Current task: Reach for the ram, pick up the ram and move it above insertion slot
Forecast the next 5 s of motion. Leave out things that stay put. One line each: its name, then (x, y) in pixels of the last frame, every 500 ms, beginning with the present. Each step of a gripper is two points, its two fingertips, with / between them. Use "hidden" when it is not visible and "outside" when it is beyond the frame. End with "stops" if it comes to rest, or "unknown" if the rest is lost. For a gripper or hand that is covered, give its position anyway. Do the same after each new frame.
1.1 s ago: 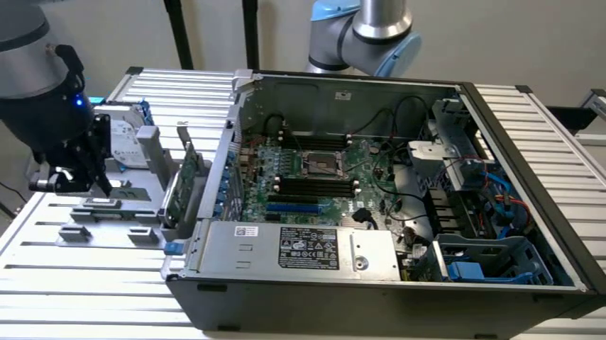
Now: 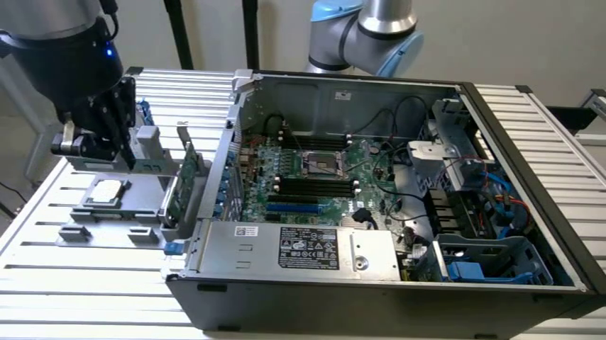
green RAM stick: (122, 165) (130, 152) (142, 143) (153, 136) (168, 134) (183, 132) (199, 130) (214, 128) (231, 126) (246, 125) (265, 124)
gripper: (126, 167)/(124, 169) (136, 154)/(135, 156) (146, 141)/(145, 143) (159, 136)/(158, 138) (174, 134)/(173, 136) (189, 132)/(188, 134) (204, 130)/(204, 132) (219, 128)/(219, 131) (234, 127)/(234, 129) (250, 126)/(250, 128) (269, 125)/(268, 127)

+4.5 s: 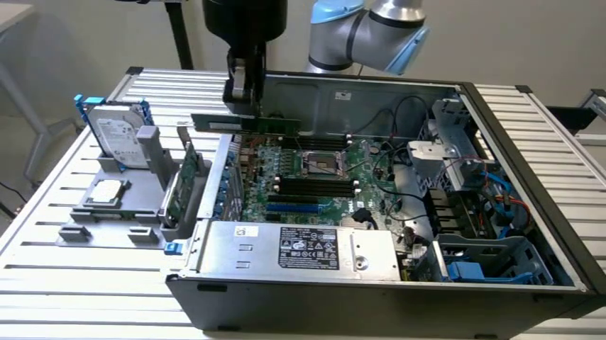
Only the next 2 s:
green RAM stick: (246, 125) (265, 124) (283, 124) (300, 123) (318, 123)
gripper: (250, 126)/(250, 128) (269, 125)/(268, 127) (287, 125)/(287, 127) (305, 124)/(305, 126) (323, 123)/(323, 125)

